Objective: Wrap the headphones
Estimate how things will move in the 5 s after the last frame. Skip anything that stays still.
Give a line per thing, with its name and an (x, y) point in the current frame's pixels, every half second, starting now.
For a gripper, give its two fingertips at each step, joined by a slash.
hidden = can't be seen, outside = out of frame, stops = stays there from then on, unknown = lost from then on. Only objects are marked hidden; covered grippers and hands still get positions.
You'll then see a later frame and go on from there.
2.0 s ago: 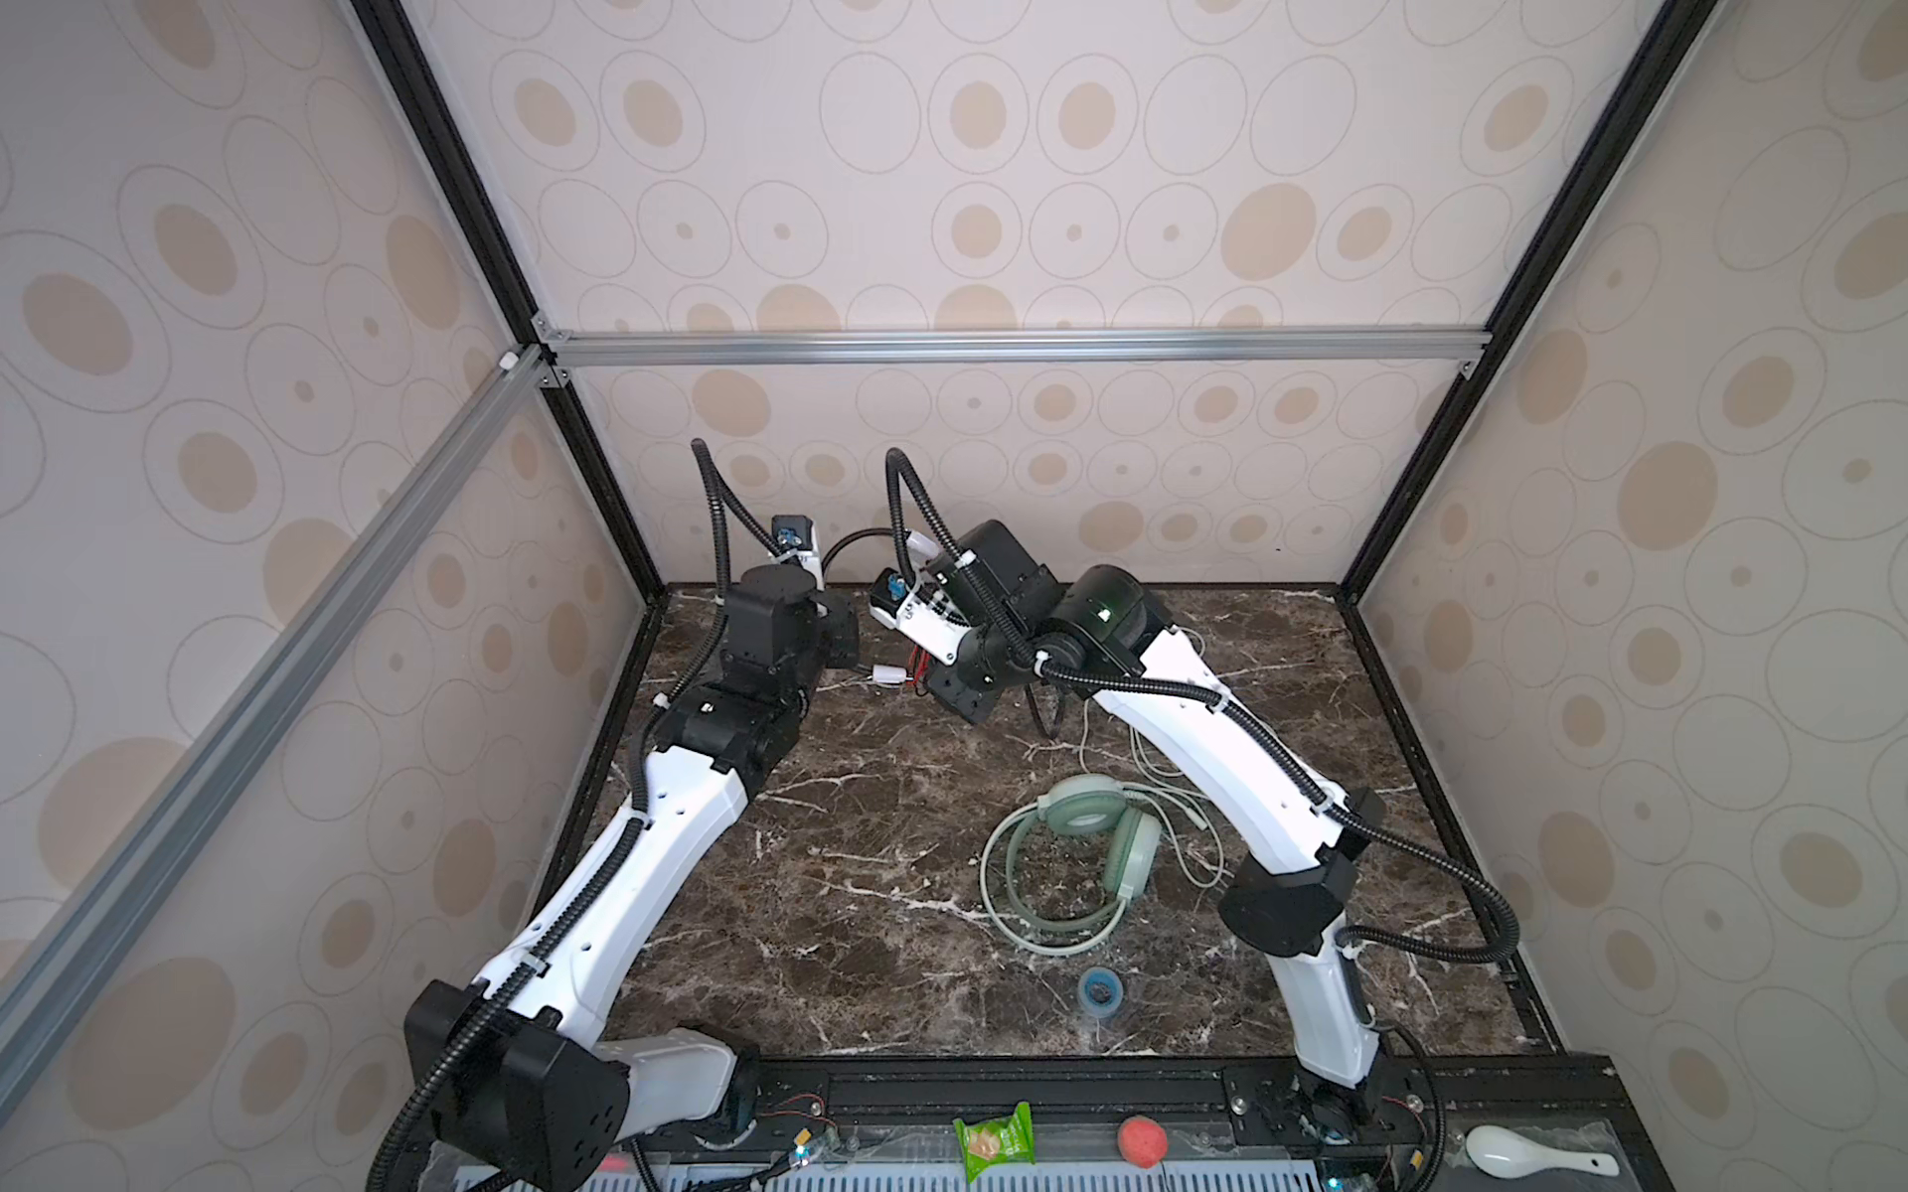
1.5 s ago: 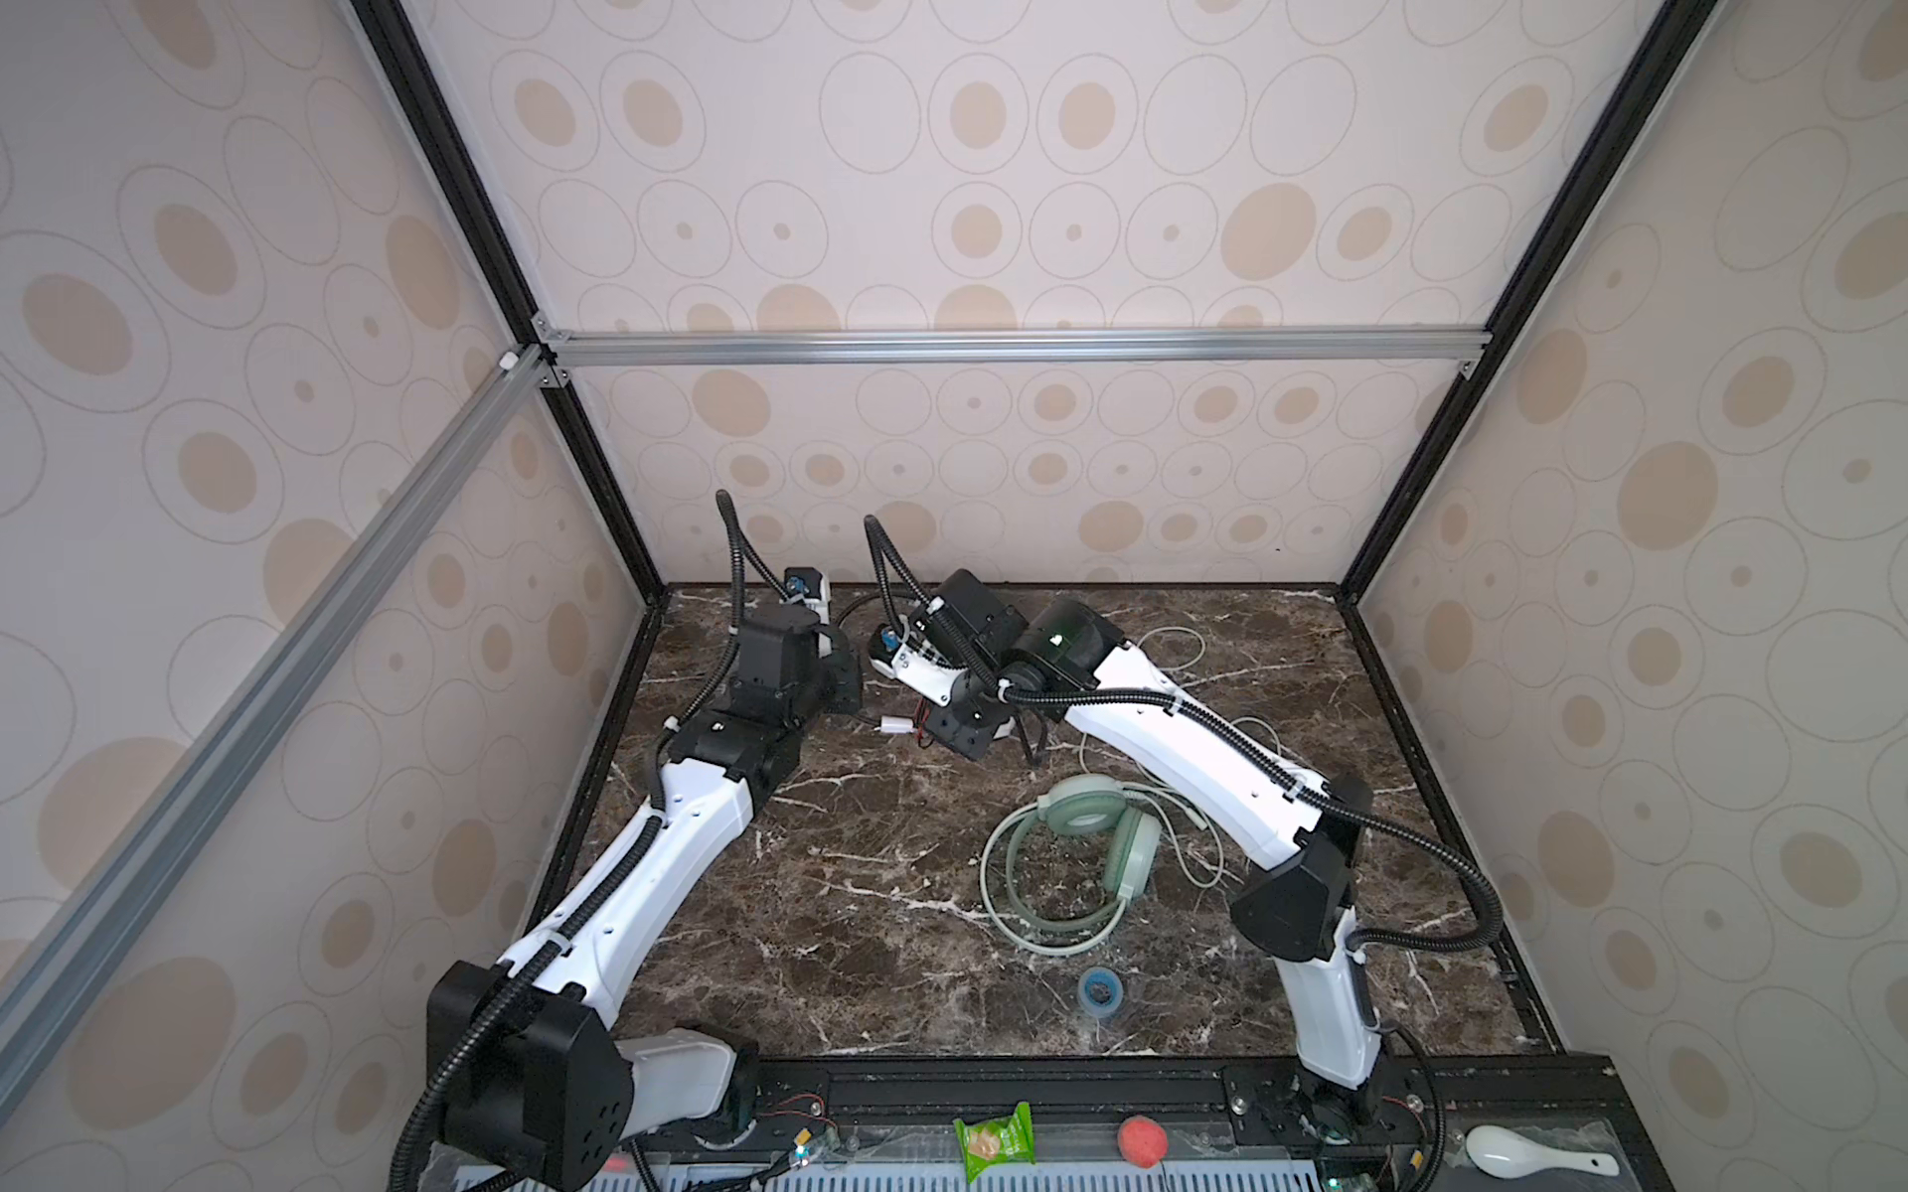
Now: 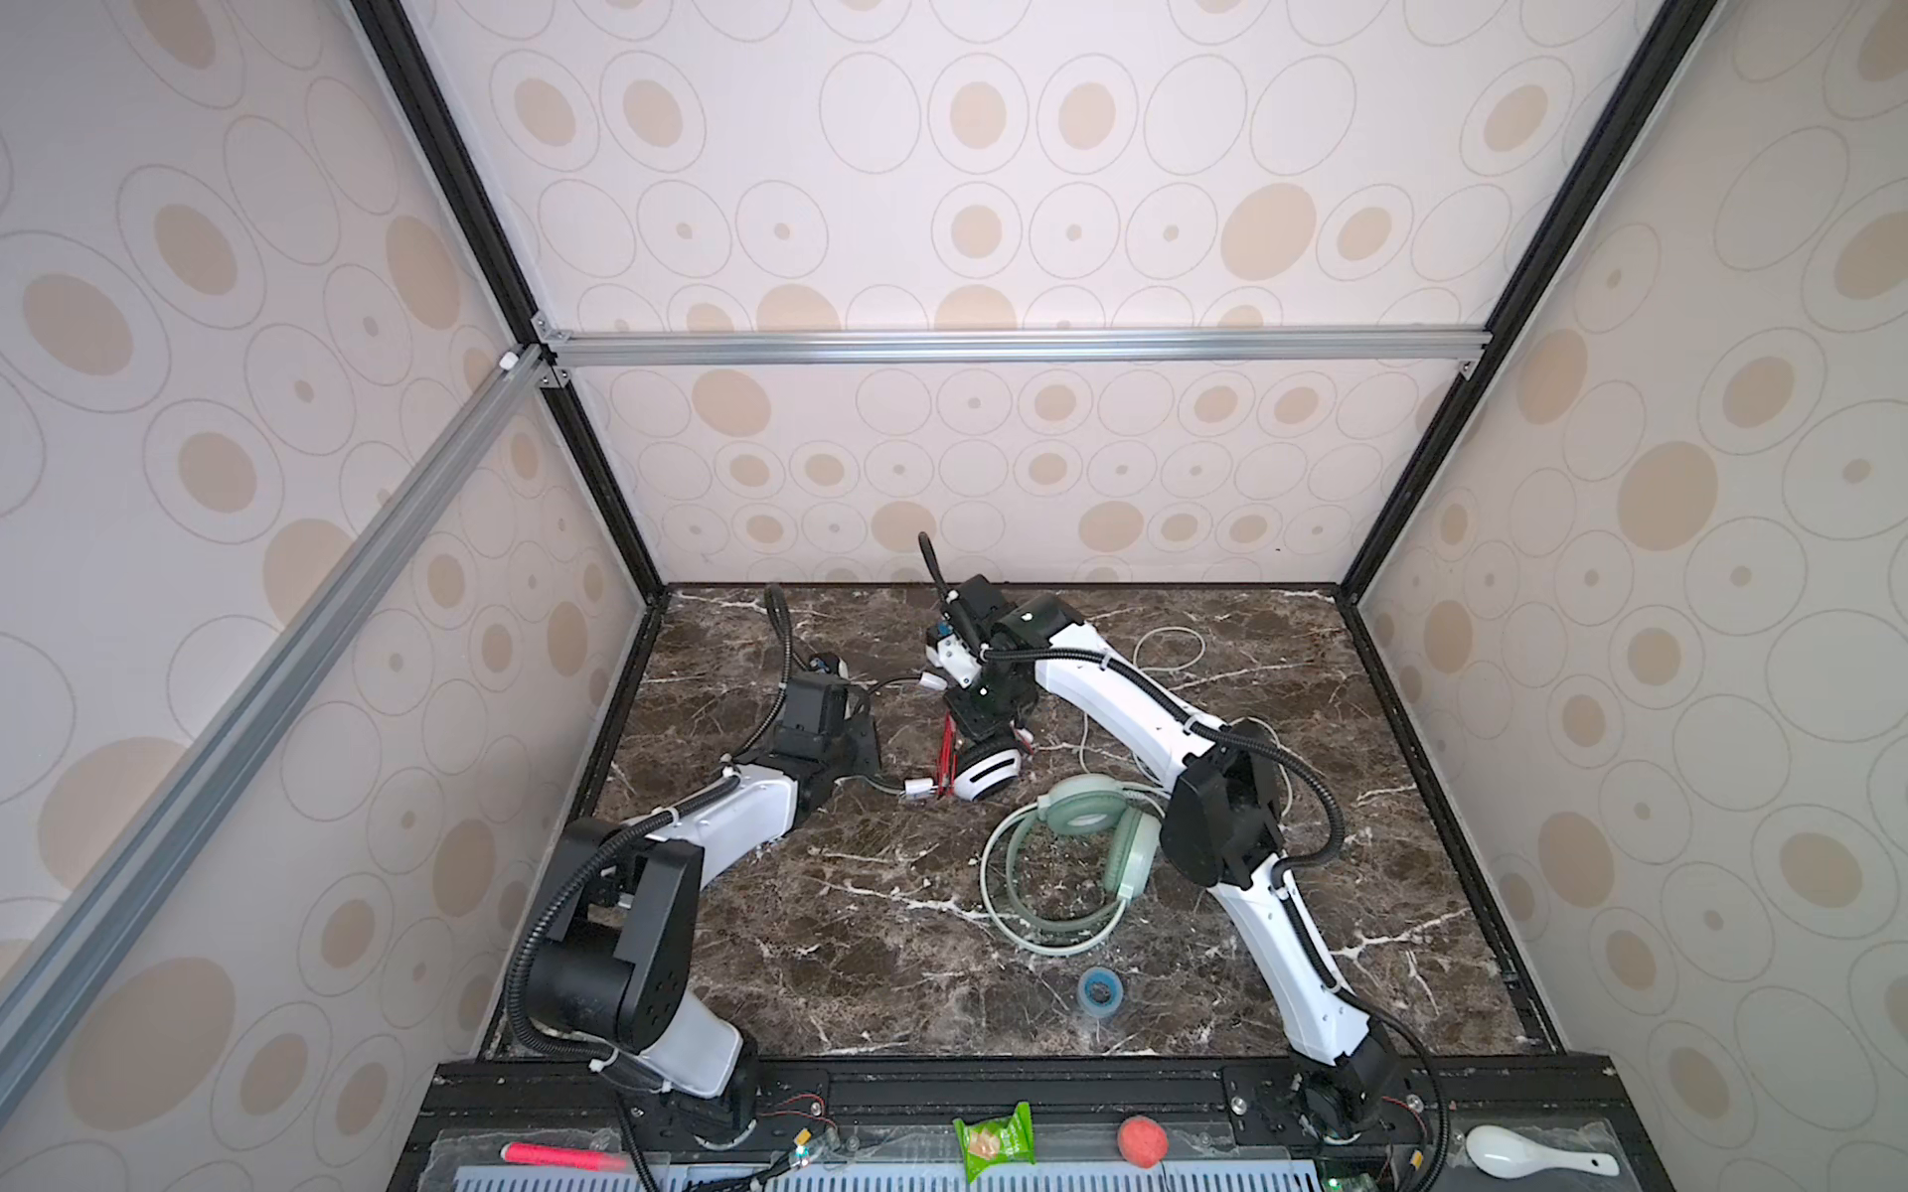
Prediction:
black and white headphones with red cable: (936, 739) (940, 743) (934, 751) (918, 735) (908, 696) stops
mint green headphones with cable: (1073, 861) (1073, 861) (1073, 861) (1073, 861) (1073, 861) (1073, 861) (1073, 861) (1073, 861) (1073, 861) (1073, 861) (1045, 835)
robot's left gripper: (866, 735)/(867, 735) (869, 740)/(871, 739) (863, 743)/(864, 743) (840, 755)/(841, 755) (833, 697)/(834, 697) (816, 691)/(859, 669) (799, 664)/(861, 633) (974, 858)/(1045, 833) (955, 913)/(1024, 884) (993, 898)/(1039, 883) (961, 855)/(969, 853)
robot's right gripper: (964, 729)/(974, 723) (969, 731)/(980, 725) (963, 723)/(989, 712) (957, 695)/(995, 682) (1021, 642)/(1071, 630) (1047, 647)/(1099, 637) (1049, 673)/(1102, 662) (1079, 733)/(1138, 721) (1100, 739)/(1164, 728) (1108, 742)/(1172, 732) (1128, 727)/(1192, 721)

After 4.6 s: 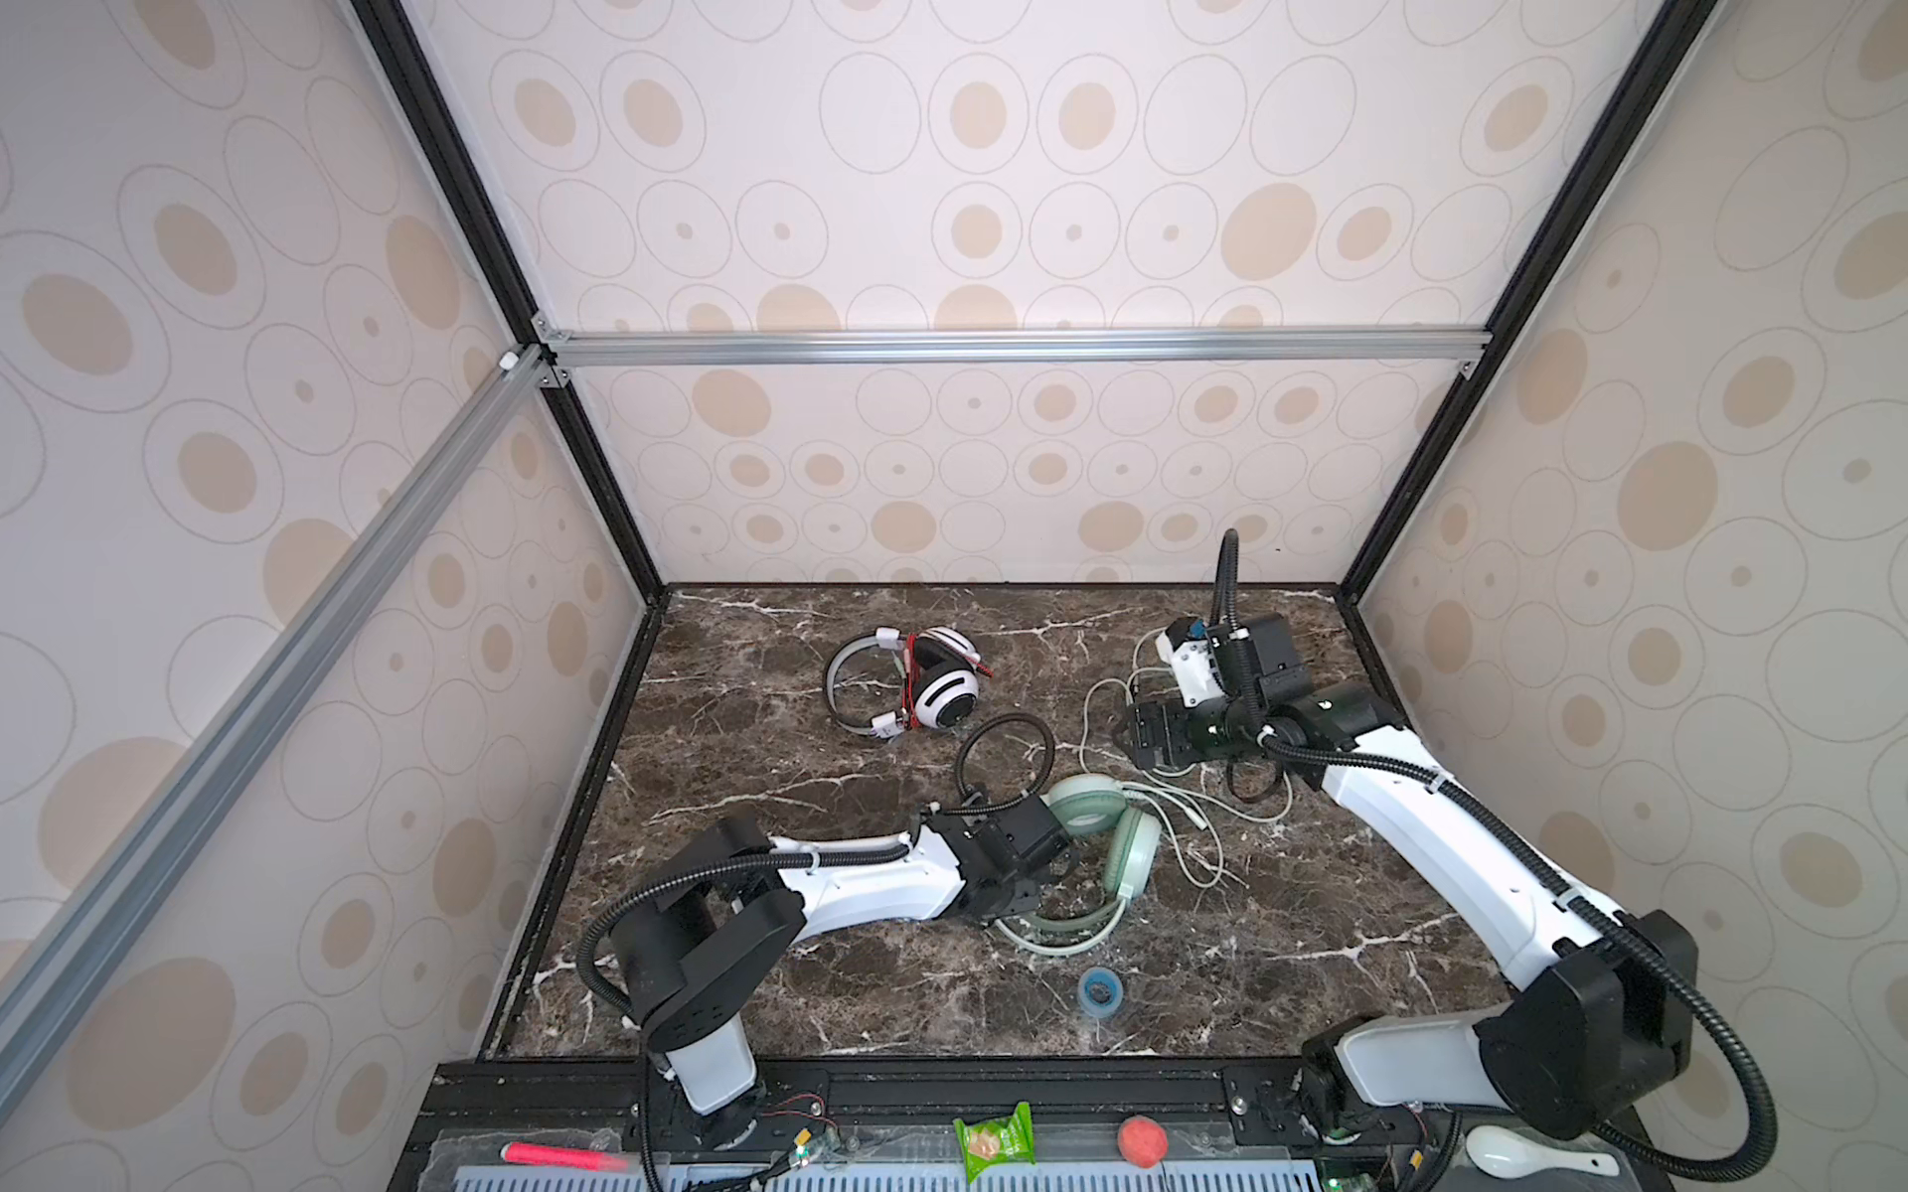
mint green headphones with cable: (1073, 861) (1035, 825) (1008, 817) (1013, 813) (1006, 774) (976, 664) (964, 614) (953, 564) (941, 547) (934, 541) (926, 537)
robot's left gripper: (990, 899)/(1023, 890) (948, 838)/(954, 837) (903, 820)/(962, 809) (912, 844)/(957, 829) (920, 821)/(922, 820) (845, 643)/(848, 642) (826, 554)/(829, 554) (832, 550)/(835, 549) (817, 551)/(820, 551) stops
robot's right gripper: (1116, 735)/(1180, 727) (1128, 727)/(1192, 721) (1117, 707)/(1180, 701) (1115, 704)/(1176, 697) (1122, 719)/(1182, 711) (1105, 717)/(1145, 691) (1072, 716)/(1098, 681) (1033, 707)/(1058, 682) (1025, 708)/(1043, 691) (1015, 709)/(1035, 694) (1013, 696)/(1017, 693)

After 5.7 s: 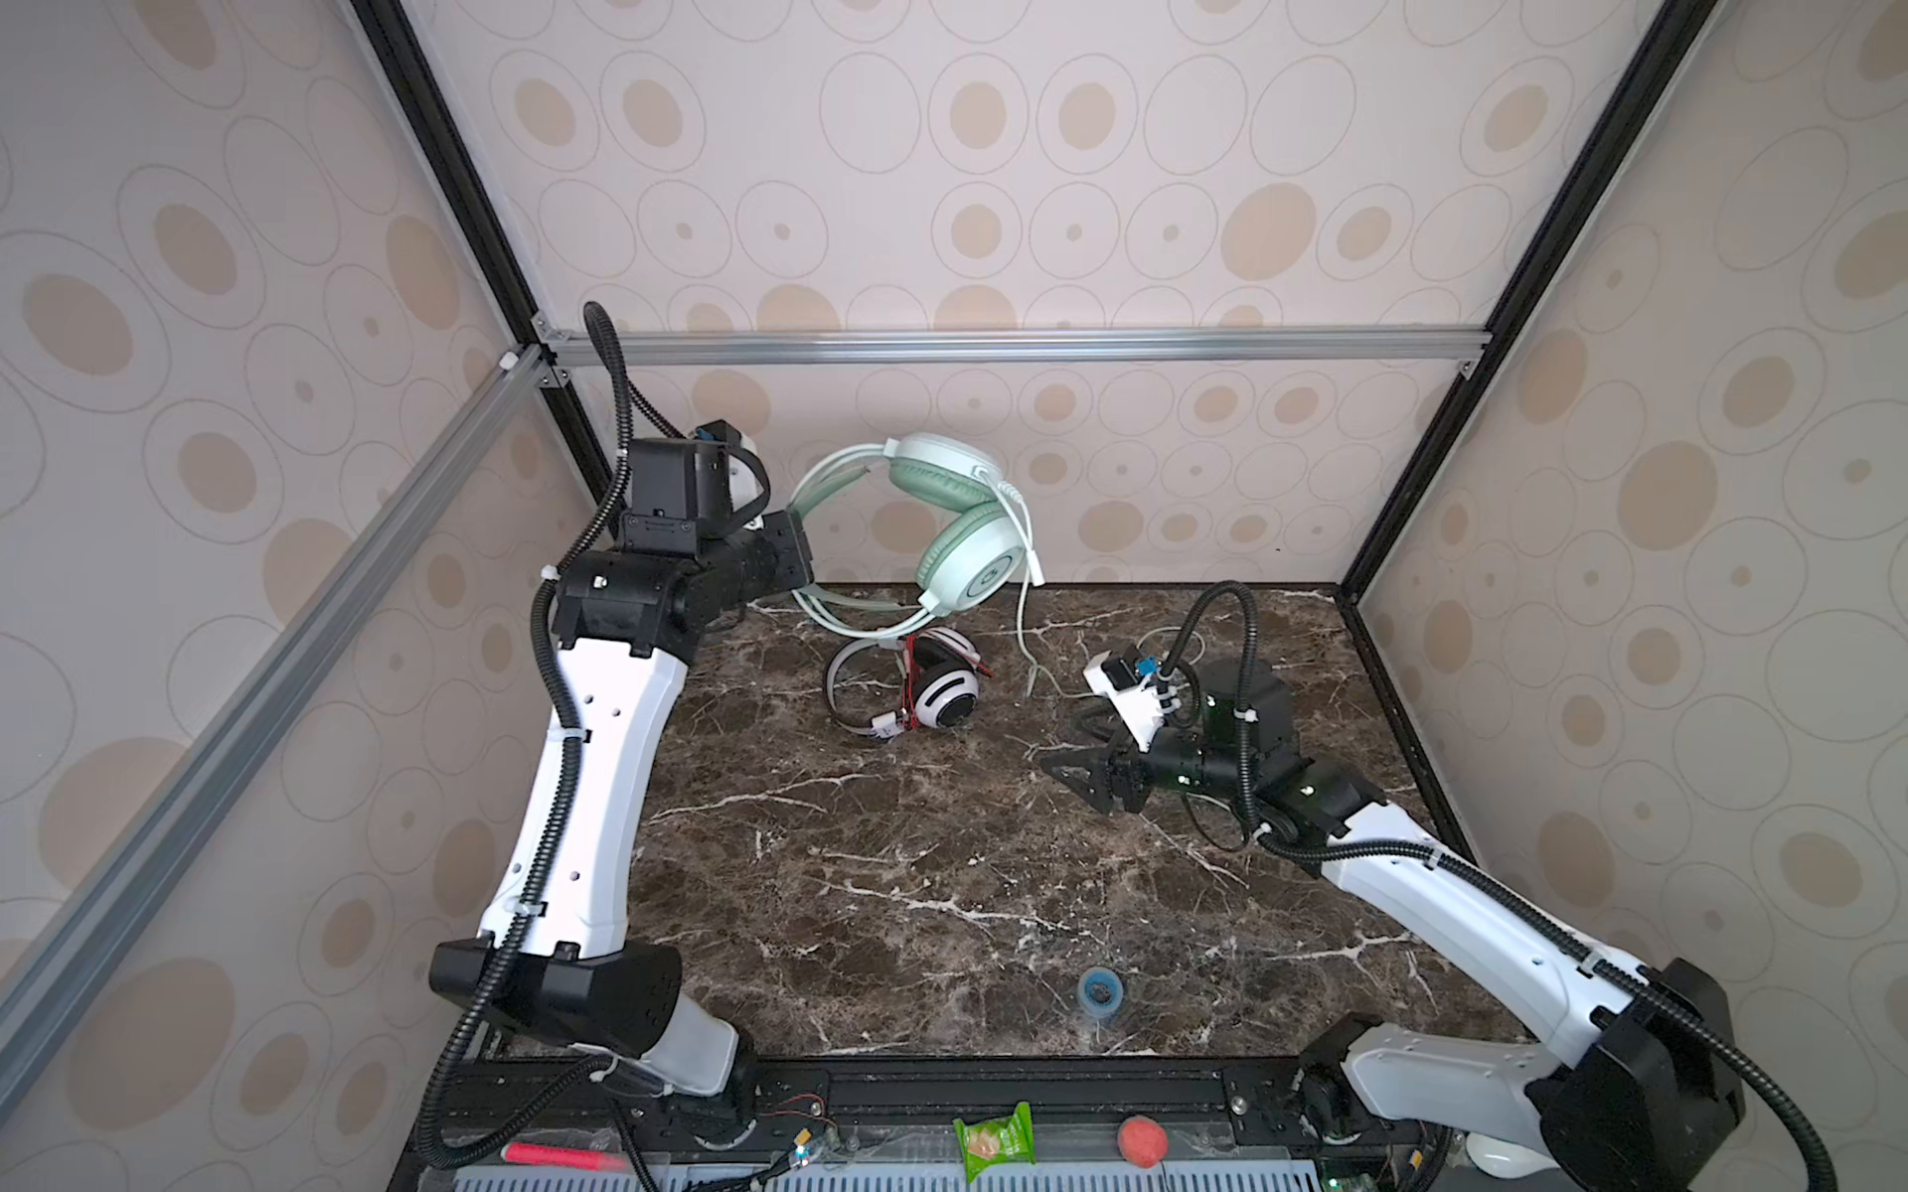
mint green headphones with cable: (912, 533) (930, 543) (933, 545) (907, 543) (892, 570) (907, 642) (939, 707) (970, 768) (989, 749) (1006, 673) (1016, 617)
robot's left gripper: (801, 545)/(803, 544) (829, 553)/(831, 552) (830, 562)/(832, 561) (794, 559)/(797, 558) (789, 579)/(792, 578) (825, 636)/(828, 636) (869, 689)/(871, 690) (893, 697)/(895, 698) (902, 681)/(904, 682) (915, 601)/(917, 601) (918, 551)/(921, 552)
robot's right gripper: (1043, 762)/(1070, 723) (1033, 711)/(1066, 679) (1023, 673)/(1030, 664) (1039, 706)/(1040, 706) (1035, 724)/(1035, 723) (1035, 645)/(1036, 644) (1025, 642)/(1025, 642) (1020, 665)/(1042, 636) (1052, 705)/(1086, 670) (1022, 708)/(1050, 671) (1054, 702)/(1082, 679)

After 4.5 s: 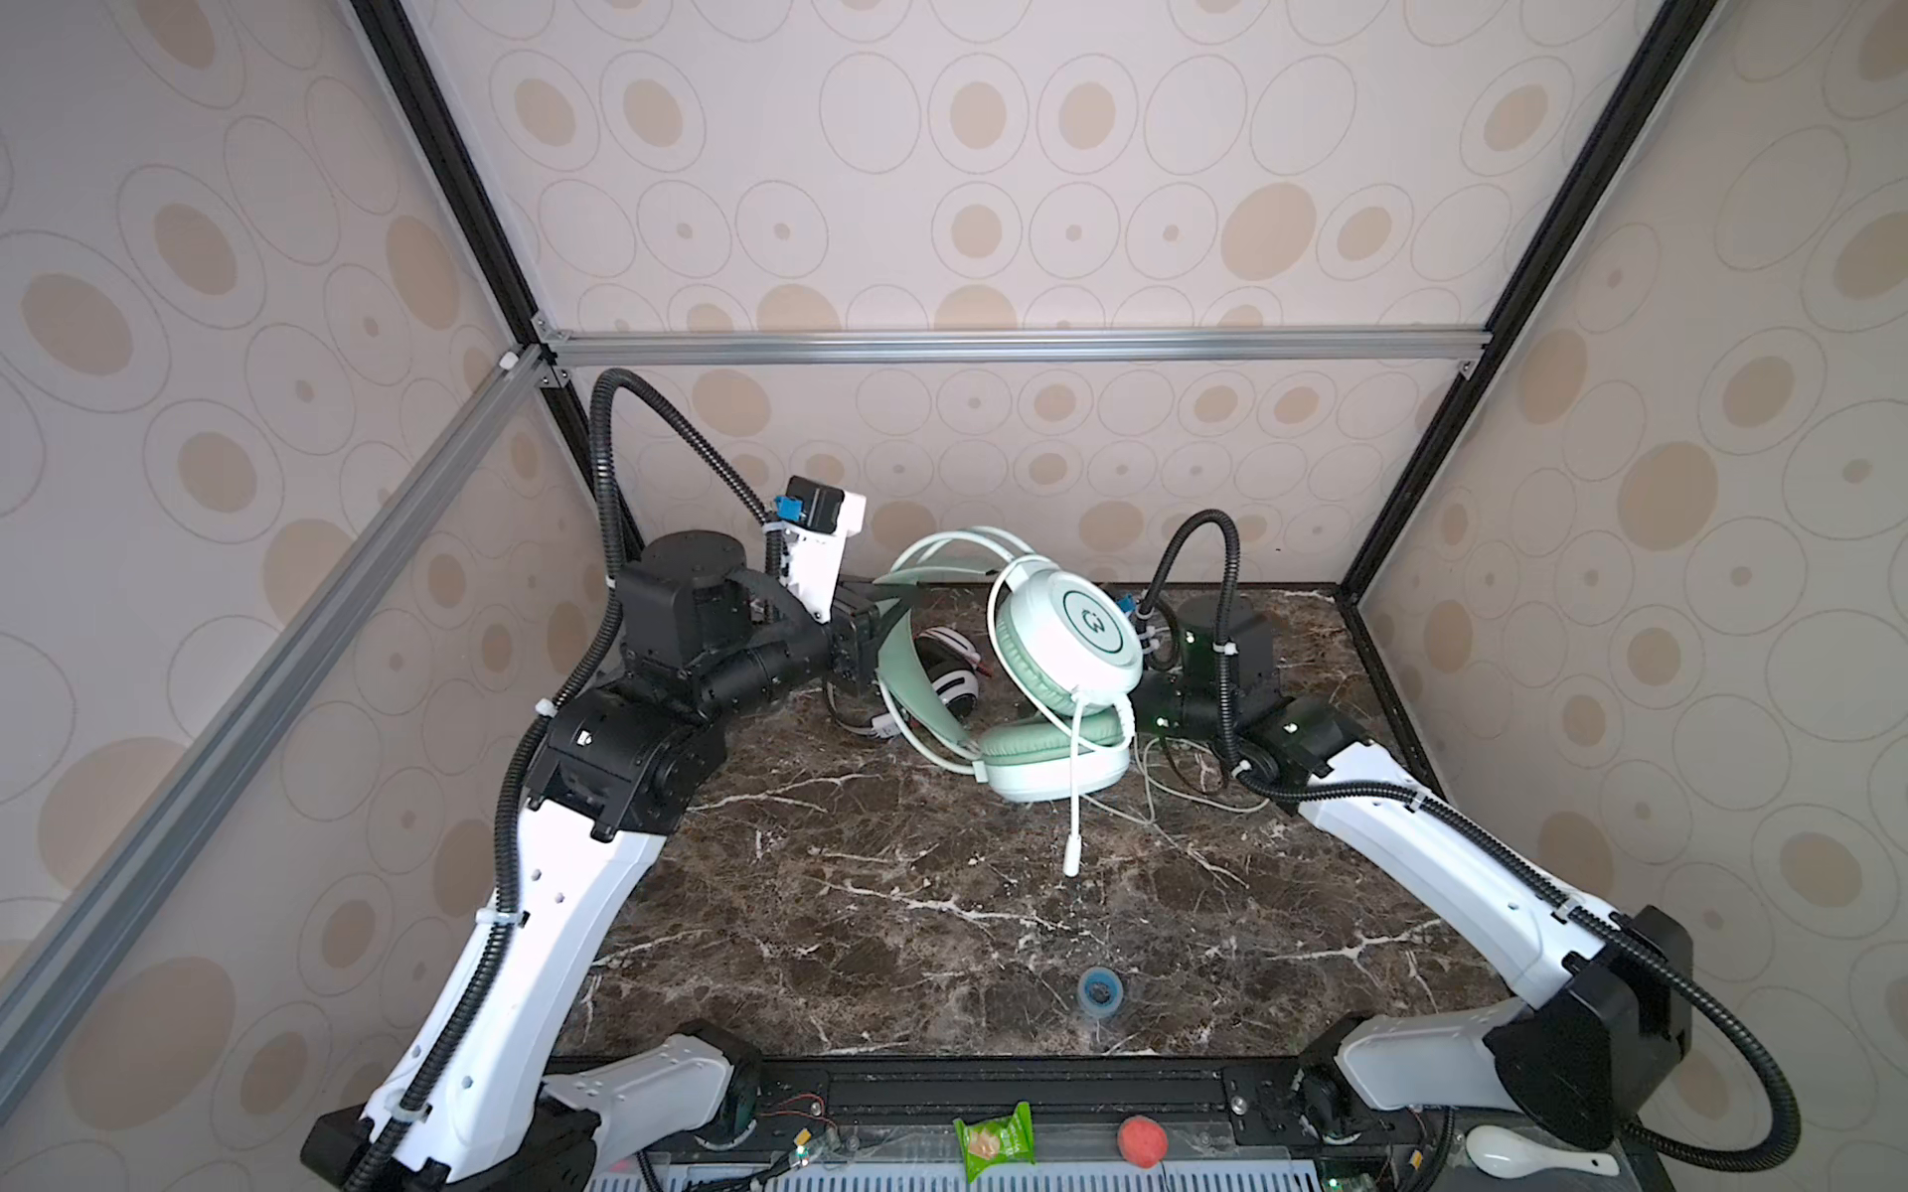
mint green headphones with cable: (1008, 668) (1017, 614) (1022, 588) (1027, 562) (1015, 525) (970, 475) (902, 488) (899, 585) (929, 684) (940, 773) (961, 764)
robot's left gripper: (916, 594)/(918, 595) (918, 550)/(920, 551) (921, 536)/(923, 537) (924, 505)/(926, 506) (913, 489)/(915, 490) (850, 478)/(852, 477) (780, 494)/(782, 493) (778, 570)/(780, 569) (832, 645)/(834, 646) (860, 713)/(862, 713) (878, 690)/(881, 692)
robot's right gripper: (1020, 708)/(1048, 671) (1063, 700)/(1093, 678) (1085, 718)/(1111, 691) (1077, 759)/(1100, 733) (1073, 778)/(1083, 769) (1075, 789)/(1075, 788) (1045, 843)/(1045, 842) (1027, 796)/(1028, 795) (1018, 754)/(1018, 753) (1023, 654)/(1024, 653) (1032, 657)/(1032, 657)

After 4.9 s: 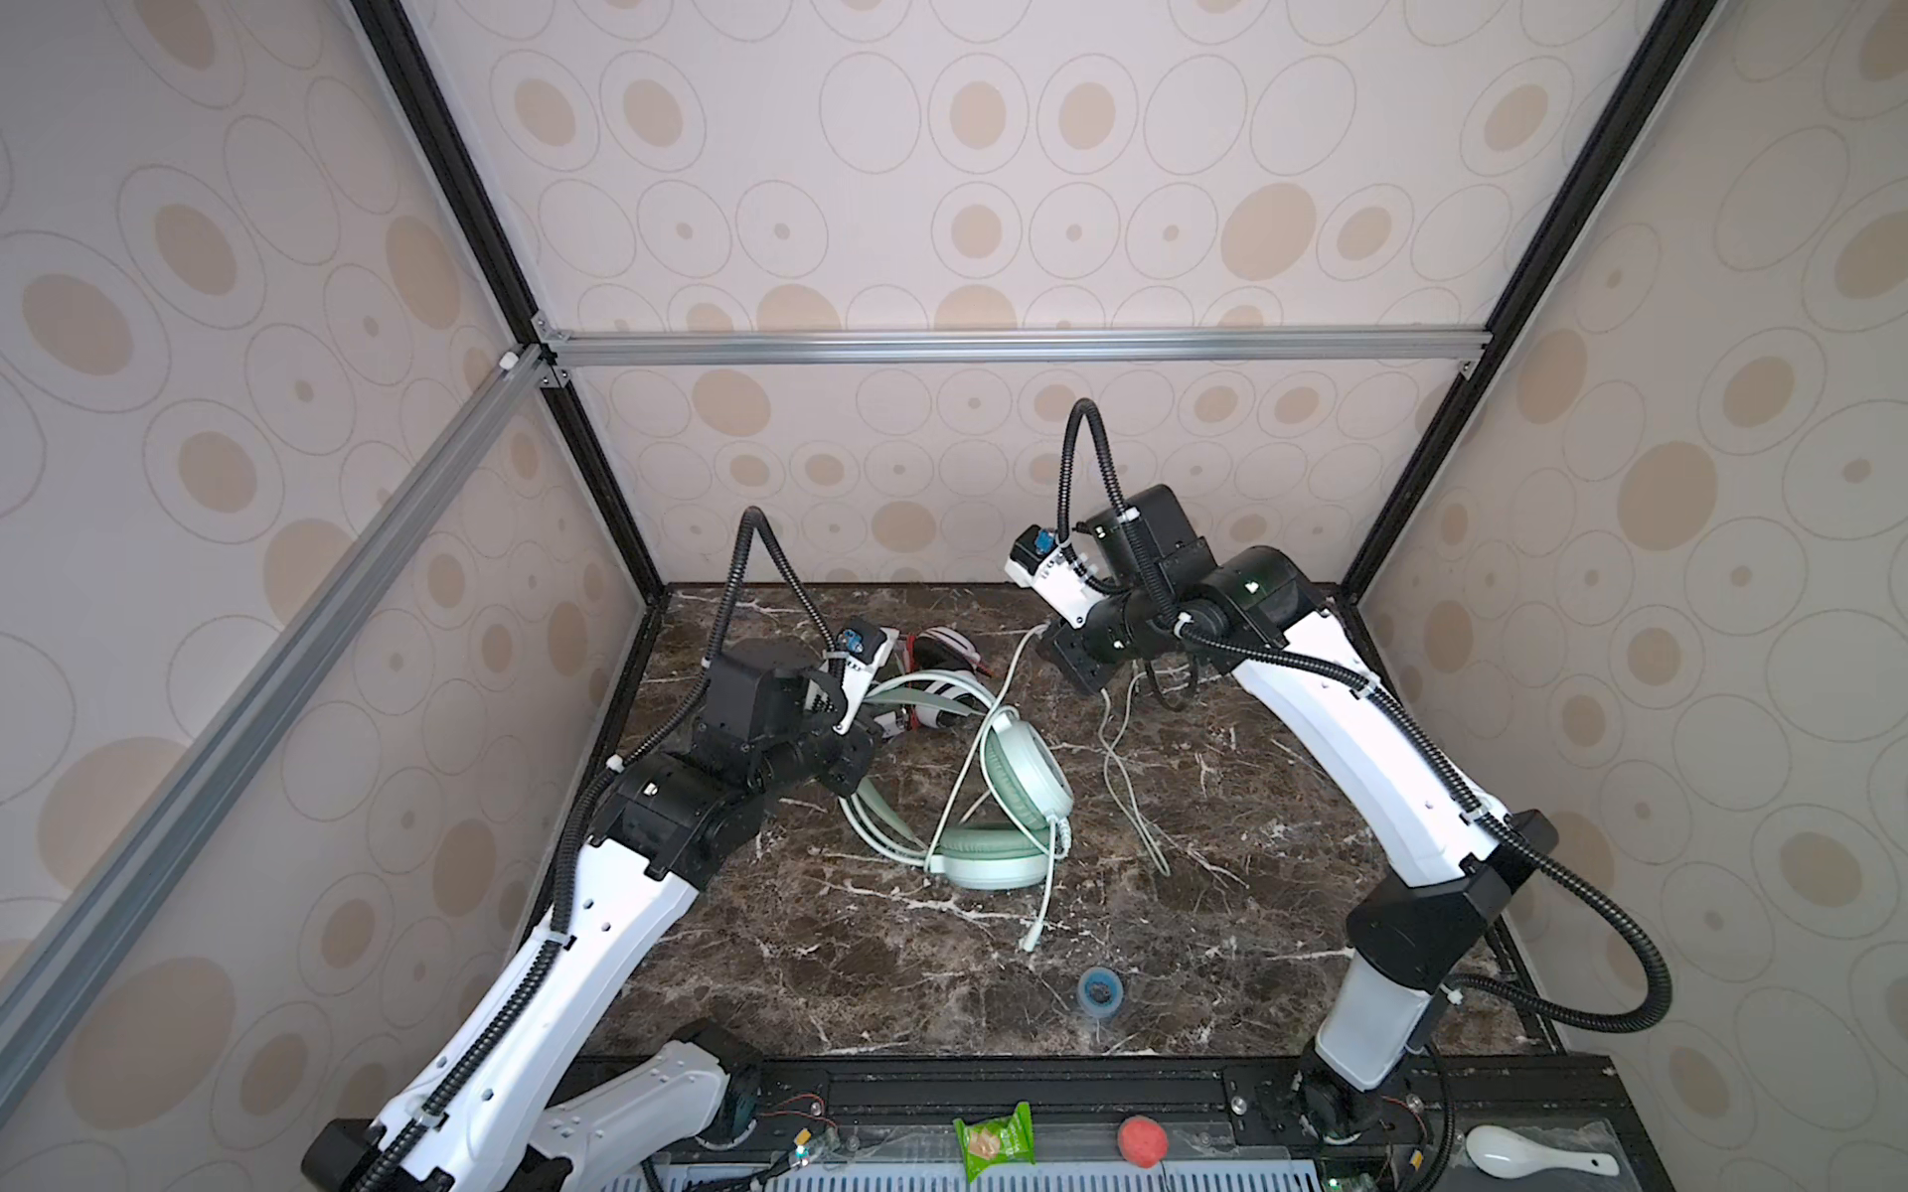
mint green headphones with cable: (957, 784) (980, 705) (1017, 619) (1033, 536) (1001, 448) (967, 446) (949, 504) (951, 615) (954, 712) (976, 728) (1007, 709)
robot's left gripper: (878, 711)/(881, 712) (885, 634)/(887, 635) (912, 524)/(914, 525) (913, 455)/(916, 455) (878, 418)/(880, 418) (818, 429)/(820, 429) (830, 477)/(832, 477) (855, 569)/(858, 570) (873, 652)/(875, 653) (889, 680)/(891, 681) (907, 639)/(910, 640)
robot's right gripper: (1041, 650)/(1041, 649) (1019, 653)/(1022, 651) (1010, 654)/(1020, 643) (1004, 687)/(1012, 679) (1009, 715)/(1010, 715) (1013, 789)/(1014, 789) (1017, 835)/(1017, 834) (1000, 761)/(1000, 760) (1033, 658)/(1033, 658) (1049, 653)/(1050, 652) (1058, 664)/(1066, 657)

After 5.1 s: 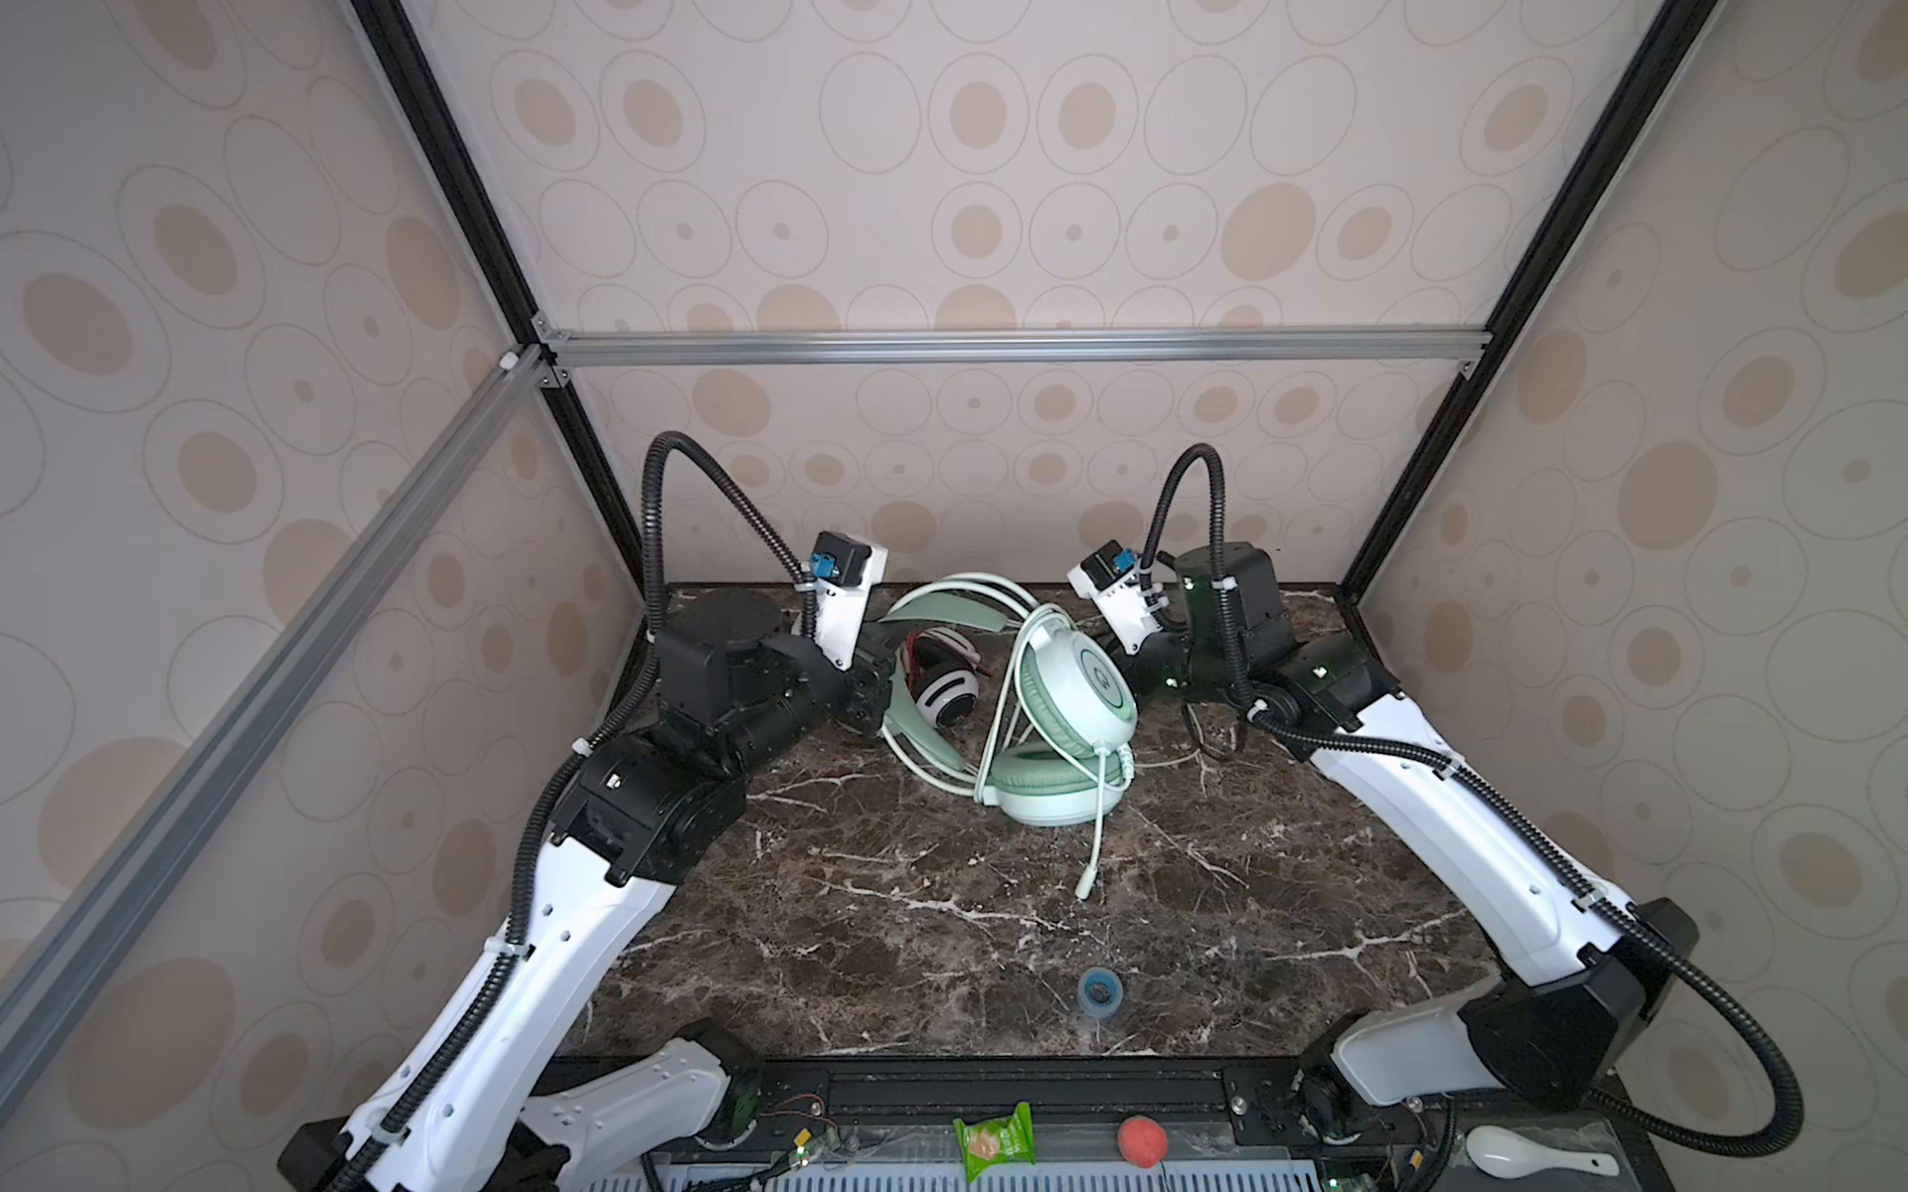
mint green headphones with cable: (1011, 706) (1035, 635) (1046, 581) (1035, 510) (996, 420) (948, 471) (944, 599) (959, 706) (976, 747) (984, 766) (1010, 735)
robot's left gripper: (910, 625)/(913, 626) (926, 552)/(928, 553) (925, 499)/(928, 500) (902, 455)/(905, 456) (848, 415)/(850, 414) (822, 461)/(825, 460) (836, 571)/(838, 571) (872, 661)/(874, 662) (895, 688)/(897, 689) (912, 692)/(914, 693) (926, 655)/(928, 656)
robot's right gripper: (1058, 663)/(1067, 656) (1034, 681)/(1045, 671) (1026, 686)/(1036, 679) (1032, 693)/(1032, 693) (1054, 716)/(1054, 716) (1040, 774)/(1041, 773) (1019, 747)/(1020, 746) (1028, 696)/(1028, 695) (1033, 680)/(1033, 680) (1046, 690)/(1051, 685) (1059, 684)/(1067, 678)

